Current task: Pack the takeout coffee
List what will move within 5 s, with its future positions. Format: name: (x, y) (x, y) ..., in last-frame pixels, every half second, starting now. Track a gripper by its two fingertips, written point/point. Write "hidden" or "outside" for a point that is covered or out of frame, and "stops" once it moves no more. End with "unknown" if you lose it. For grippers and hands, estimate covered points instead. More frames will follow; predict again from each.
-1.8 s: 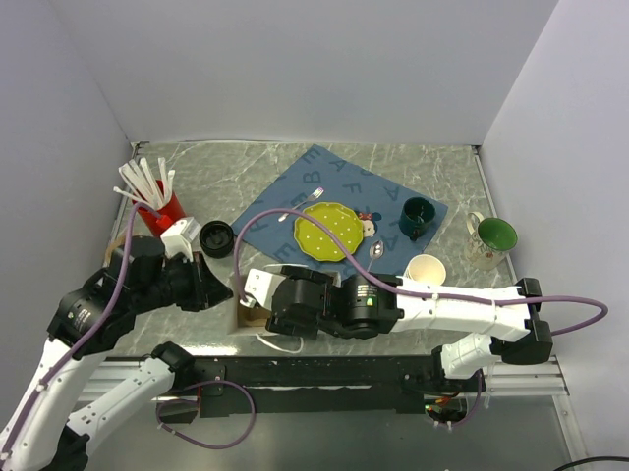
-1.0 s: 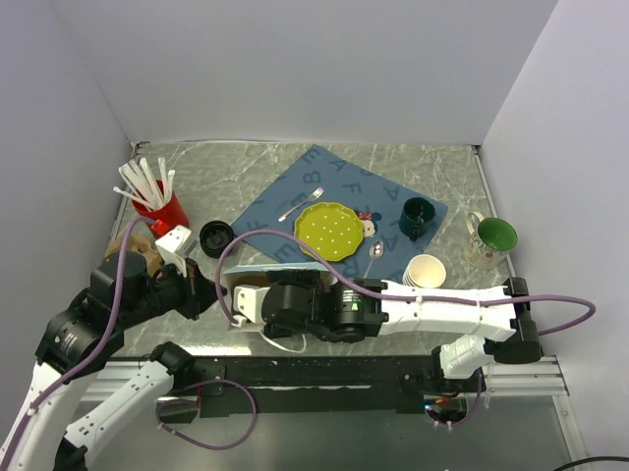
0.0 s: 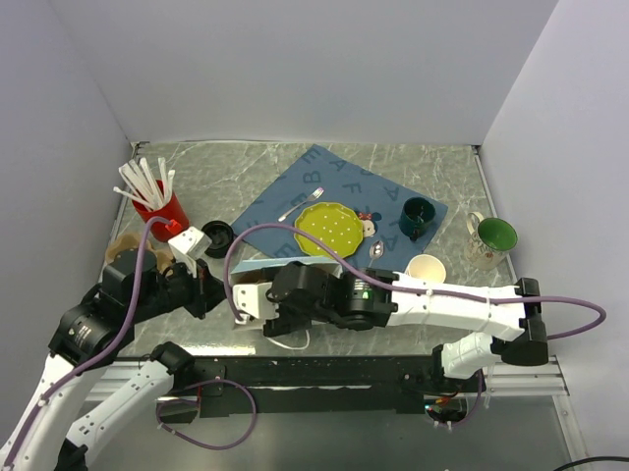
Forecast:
robot's left gripper: (234, 289)/(234, 289) (236, 293)/(236, 293) (236, 294)/(236, 294) (238, 296)/(238, 296) (237, 299)/(237, 299) stops
robot's right gripper: (284, 308)/(282, 276) (287, 295)/(289, 265) (295, 303)/(296, 270) (311, 313)/(309, 282) (302, 307)/(304, 277) (295, 310)/(296, 279) (293, 304)/(295, 276) (295, 302)/(297, 273) (306, 302)/(308, 272) (305, 304)/(304, 275) (305, 301)/(302, 272)

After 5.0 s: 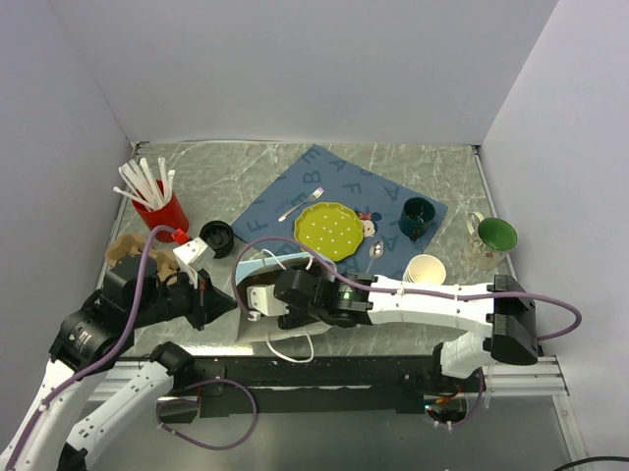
light blue paper bag: (286, 297) (287, 296) (288, 298) (288, 298) (286, 295) (285, 294) (286, 292) (288, 290) (289, 288) (289, 284) (289, 282)
robot's left gripper: (237, 302)/(237, 302) (239, 301)/(239, 301) (241, 303)/(241, 303) (244, 305)/(244, 305) (244, 303)/(244, 303) (245, 301)/(245, 301) (246, 298)/(246, 298) stops
robot's right gripper: (304, 301)/(302, 273) (308, 297)/(304, 269) (311, 300)/(305, 273) (310, 299)/(304, 272) (307, 299)/(302, 272) (305, 300)/(299, 272) (303, 302)/(298, 268) (306, 301)/(302, 265) (306, 296)/(304, 260) (306, 291)/(306, 255) (305, 283)/(306, 247)

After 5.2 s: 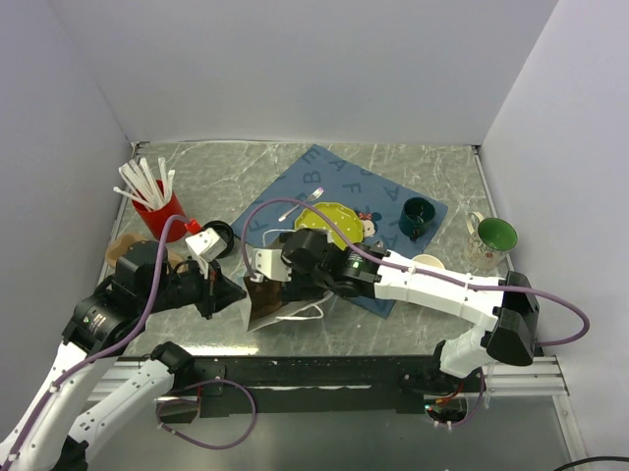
light blue paper bag: (289, 282) (291, 283) (294, 287) (294, 288) (293, 287) (292, 284) (291, 282) (291, 281) (287, 280) (279, 278) (271, 276)
brown cardboard cup carrier: (287, 289) (287, 289) (289, 287) (289, 284) (289, 289) (289, 294) (289, 294) (289, 292) (284, 289) (276, 284) (267, 280)
robot's left gripper: (246, 292)/(246, 292) (247, 289)/(247, 289) (247, 285)/(247, 285) (246, 283)/(246, 283) (247, 285)/(247, 285) (247, 285)/(247, 285) (247, 284)/(247, 284) (247, 284)/(247, 284) (231, 263)/(248, 280) (225, 285)/(243, 287) (230, 288)/(230, 288)
robot's right gripper: (303, 281)/(305, 245) (303, 291)/(303, 257) (309, 302)/(307, 267) (309, 305)/(304, 270) (305, 304)/(300, 277) (303, 298)/(299, 277) (301, 287)/(300, 268) (304, 281)/(304, 262) (304, 298)/(302, 282) (298, 301)/(298, 286) (296, 311)/(295, 294)

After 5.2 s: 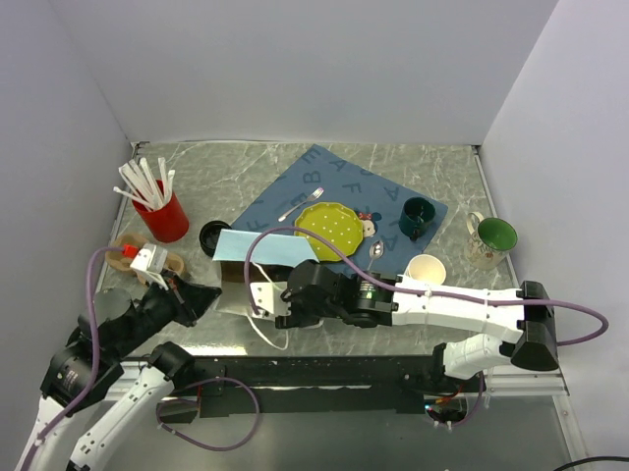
light blue paper bag: (267, 276) (270, 279) (272, 283) (268, 286) (265, 288) (265, 288) (265, 288) (265, 288) (265, 284) (265, 280) (264, 275)
robot's left gripper: (220, 288)/(220, 288) (228, 296)/(228, 296) (227, 302)/(227, 302) (221, 308)/(221, 308) (220, 309)/(220, 309) (219, 310)/(219, 310) (219, 309)/(219, 309) (219, 309)/(219, 309) (219, 307)/(219, 307) (219, 301)/(219, 301) (216, 292)/(216, 292)
robot's right gripper: (292, 308)/(292, 286) (290, 293)/(288, 276) (285, 286)/(282, 272) (280, 291)/(273, 270) (282, 293)/(275, 270) (278, 291)/(274, 279) (280, 290)/(276, 280) (280, 288)/(277, 279) (279, 282)/(276, 272) (270, 288)/(268, 278) (262, 283)/(260, 273)

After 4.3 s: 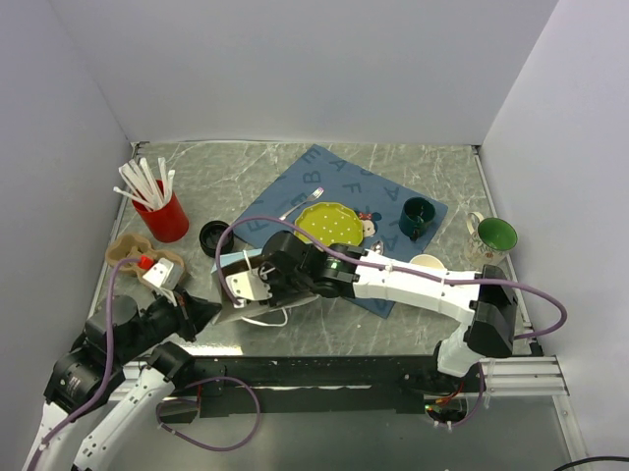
light blue paper bag: (265, 282) (264, 276) (263, 271) (264, 270) (265, 271) (264, 270) (257, 272) (252, 272) stops
brown coffee cup with black lid: hidden hidden hidden (258, 278) (248, 267) (260, 251) (310, 257) (338, 296) (328, 325) (329, 328) (336, 331)
brown cardboard cup carrier: (260, 278) (260, 272) (260, 266) (258, 264) (259, 271) (257, 275) (254, 277) (251, 278) stops
robot's left gripper: (221, 304)/(221, 304) (216, 294)/(216, 294) (214, 284)/(214, 284) (215, 277)/(215, 277) (217, 277)/(217, 277) (216, 280)/(216, 280) (210, 284)/(210, 284) (204, 283)/(204, 283) stops
robot's right gripper: (274, 285)/(272, 275) (263, 285)/(261, 275) (263, 284)/(262, 273) (262, 280)/(262, 268) (248, 274)/(250, 261) (266, 220)/(271, 209) (339, 239)/(345, 235) (345, 291)/(353, 290) (334, 311)/(341, 311) (336, 314)/(343, 315) (342, 297)/(363, 298)

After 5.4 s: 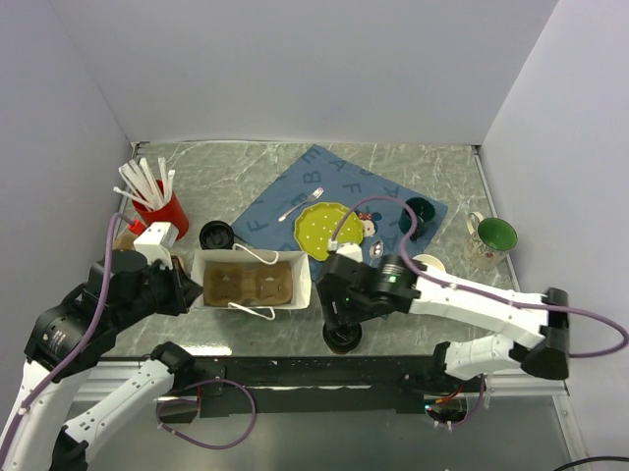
brown coffee cup with black lid: (342, 334) (342, 334) (342, 334) (342, 334) (344, 334) (357, 330) (343, 284) (292, 248) (237, 259) (225, 266) hidden
robot's left gripper: (201, 288)/(201, 288) (199, 289)/(199, 289) (198, 288)/(198, 288) (198, 288)/(198, 288) (197, 287)/(197, 287) (198, 287)/(198, 287) (205, 289)/(205, 289) (208, 286)/(208, 286) (211, 285)/(211, 285) stops
robot's right gripper: (329, 323)/(357, 315) (326, 332)/(355, 322) (324, 334)/(353, 323) (325, 330)/(355, 320) (330, 335)/(359, 325) (338, 334)/(366, 325) (341, 279)/(372, 266) (301, 262)/(319, 225) (250, 276)/(259, 234) (241, 288)/(247, 247) (266, 299)/(267, 263)

